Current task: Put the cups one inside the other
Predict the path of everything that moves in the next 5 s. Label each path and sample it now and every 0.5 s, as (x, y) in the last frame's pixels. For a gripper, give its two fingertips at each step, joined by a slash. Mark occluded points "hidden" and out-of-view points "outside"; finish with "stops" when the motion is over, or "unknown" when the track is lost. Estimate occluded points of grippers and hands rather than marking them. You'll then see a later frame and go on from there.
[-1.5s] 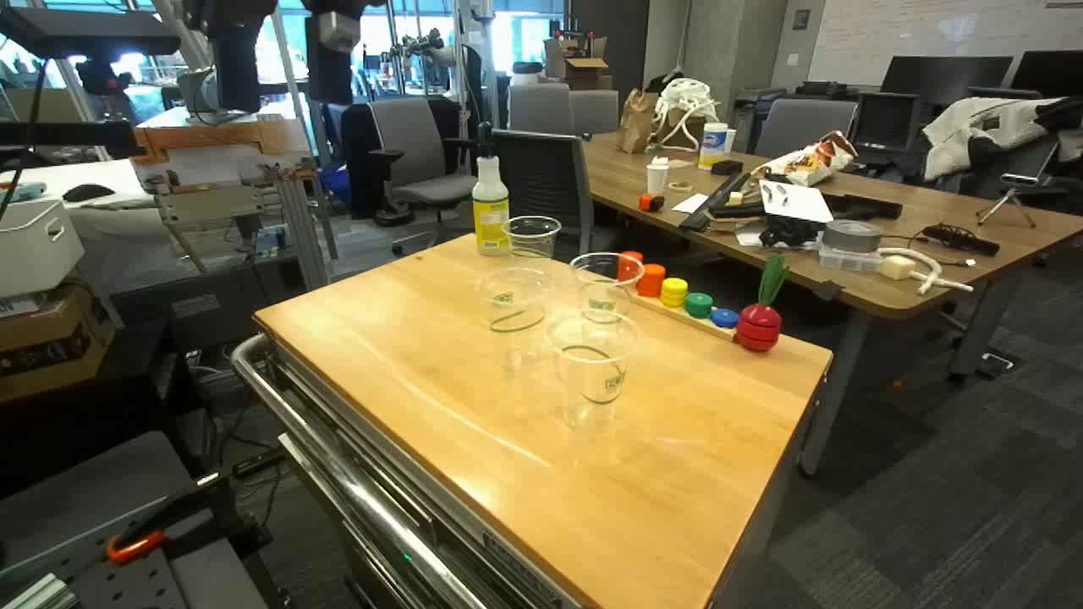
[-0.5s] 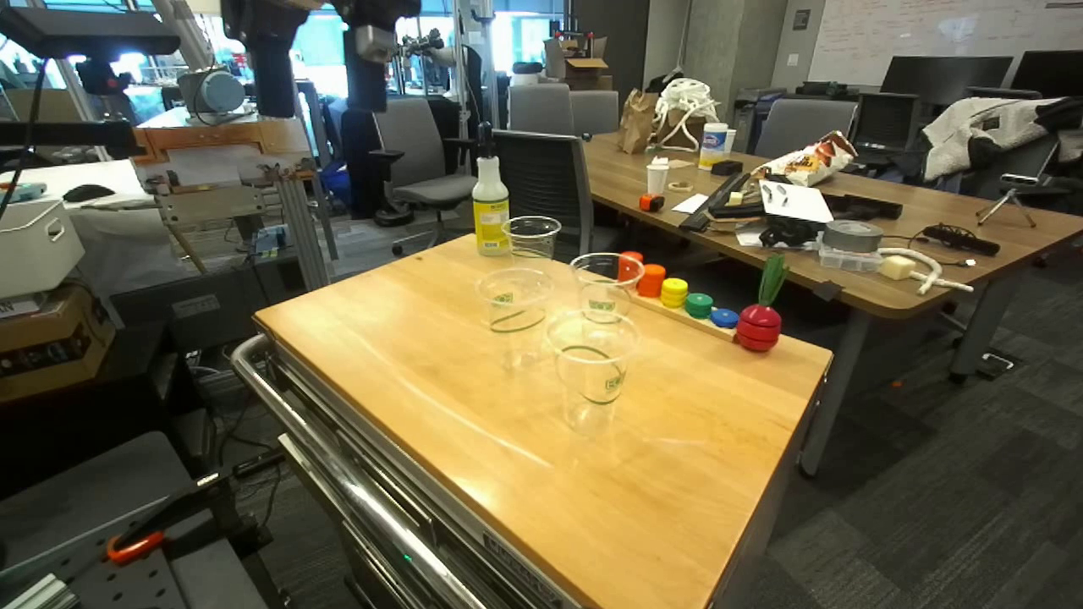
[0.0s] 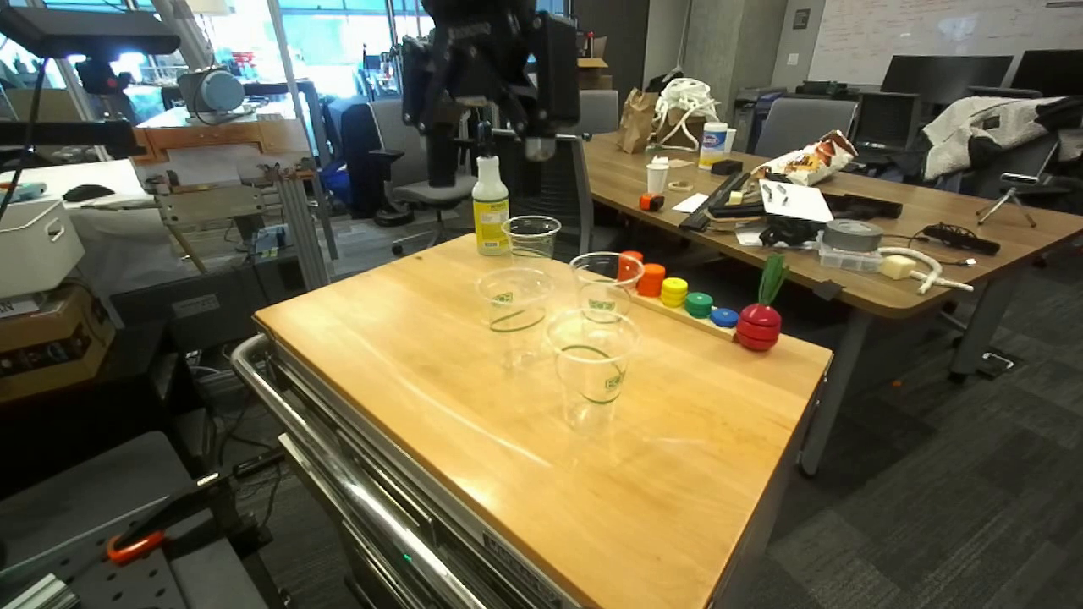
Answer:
clear plastic cup with green print: (591, 370) (591, 370) (591, 370) (590, 370) (591, 379) (592, 383) (557, 279) (512, 220) (492, 230) (500, 263) (517, 306)
gripper: (528, 198)/(447, 189) (615, 288)/(537, 264) (642, 351)/(571, 318) (633, 389)/(581, 355) (610, 390)/(596, 379) (620, 394)/(615, 389) (596, 301)/(593, 298) (527, 191)/(524, 188) (503, 229)/(500, 226) (517, 264)/(514, 260) (536, 276)/(512, 253)

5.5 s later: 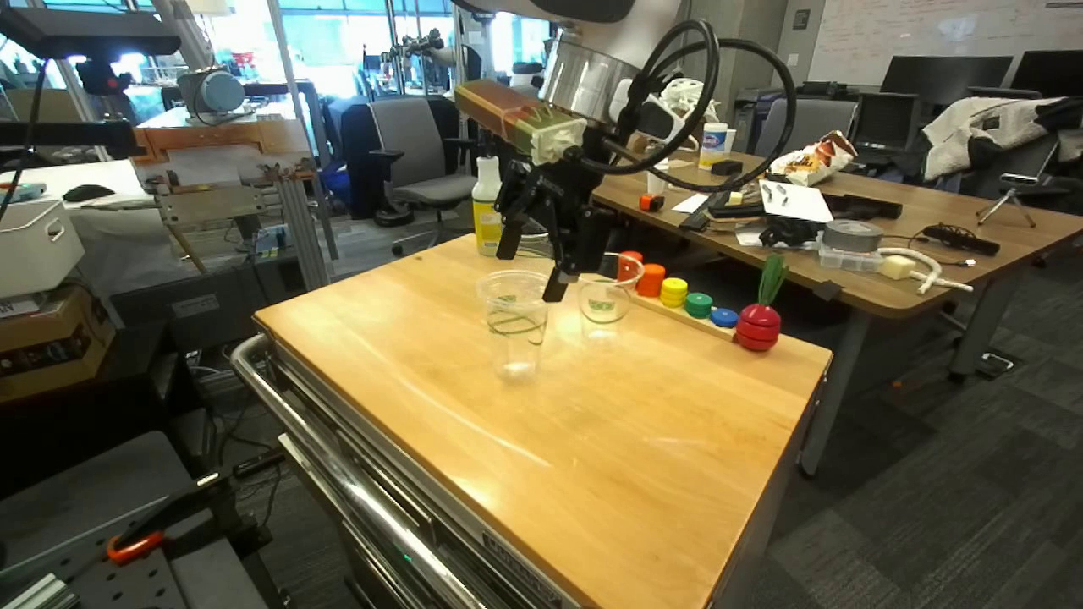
clear plastic cup with green print: (516, 320) (515, 318) (506, 319) (503, 324) (501, 288) (500, 195) (541, 198) (581, 202) (614, 205) (604, 209) (602, 218)
clear plastic cup with green print: (516, 326) (515, 325) (506, 326) (503, 332) (502, 299) (500, 207) (541, 209) (582, 212) (615, 215) (605, 217) (603, 226)
gripper: (551, 302)/(506, 263) (549, 324)/(505, 285) (532, 338)/(513, 320) (524, 325)/(520, 321) (503, 293)/(500, 289) (513, 175)/(510, 171) (591, 176)/(588, 172) (637, 199)/(634, 195) (627, 197)/(624, 193) (617, 200)/(614, 196) (616, 209)/(613, 205)

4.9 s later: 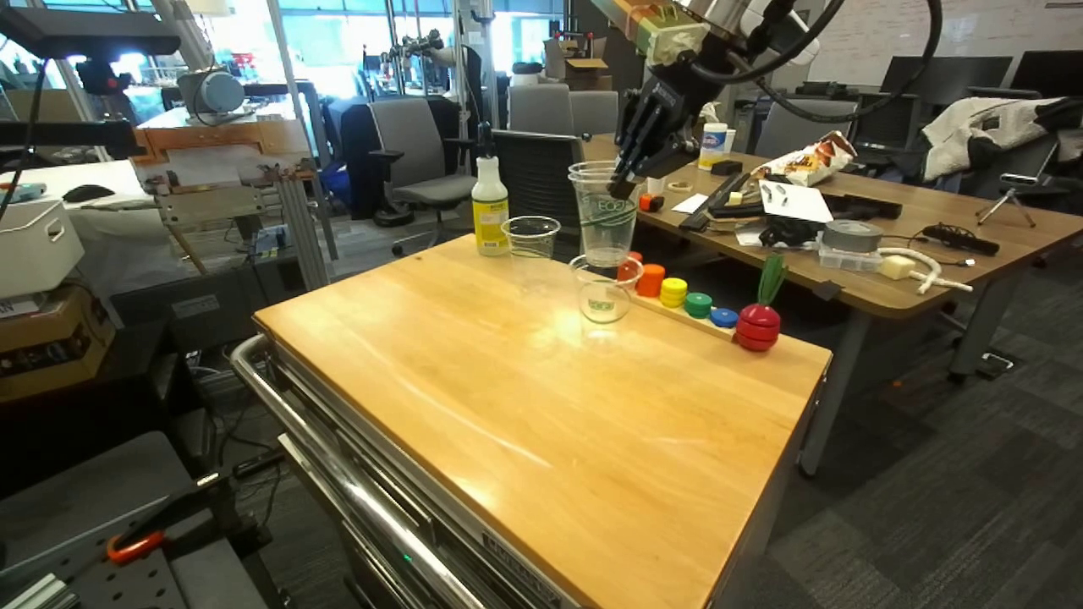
clear plastic cup with green print: (604, 210) (598, 242) (604, 288) (604, 288) (604, 289) (604, 289) (604, 289) (603, 272) (565, 202) (525, 153) (514, 164)
clear plastic cup with green print: (606, 218) (598, 250) (604, 294) (604, 294) (604, 294) (604, 294) (604, 294) (603, 277) (566, 208) (527, 160) (515, 171)
clear plastic cup with green print: (604, 296) (604, 296) (604, 299) (604, 299) (604, 299) (604, 299) (604, 301) (604, 284) (567, 215) (529, 167) (517, 178)
gripper: (618, 201)/(615, 197) (608, 237)/(605, 232) (615, 256)/(603, 238) (649, 279)/(614, 240) (646, 299)/(611, 261) (634, 306)/(605, 275) (625, 319)/(615, 309) (627, 298)/(625, 296) (605, 220)/(602, 218) (539, 154)/(537, 153) (525, 172)/(523, 171)

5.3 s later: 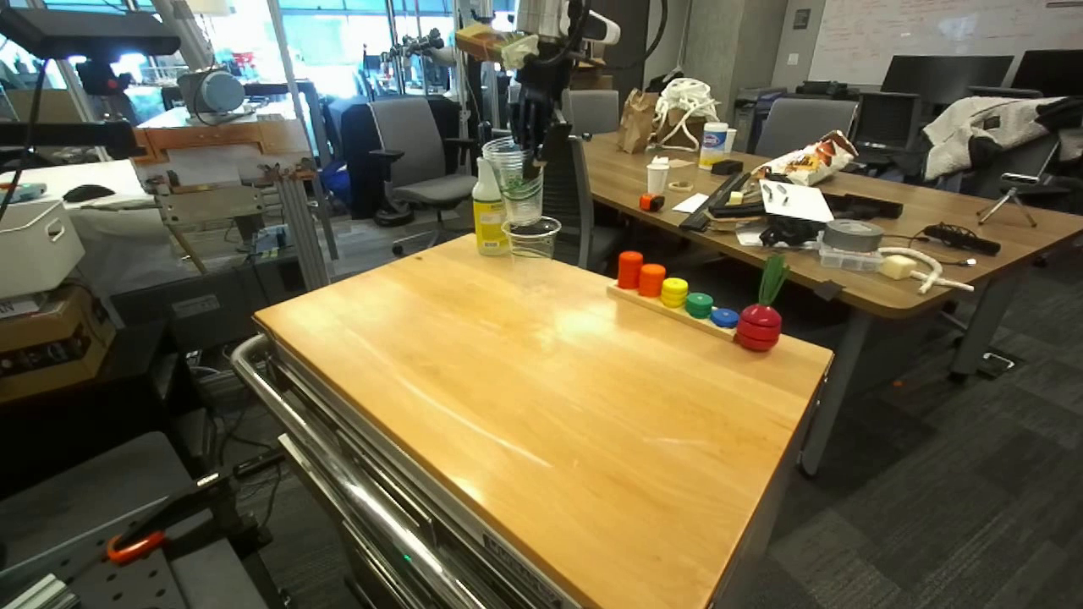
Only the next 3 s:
clear plastic cup with green print: (516, 178) (523, 188) (530, 199) (522, 227) (525, 247) stops
clear plastic cup with green print: (518, 184) (525, 195) (531, 205) (524, 233) (525, 253) stops
clear plastic cup with green print: (520, 191) (526, 202) (533, 212) (525, 239) (527, 257) stops
gripper: (532, 182)/(530, 181) (550, 189)/(547, 188) (551, 201)/(548, 200) (536, 227)/(534, 226) (539, 235)/(519, 224) (556, 214)/(522, 200) (567, 154)/(529, 145)

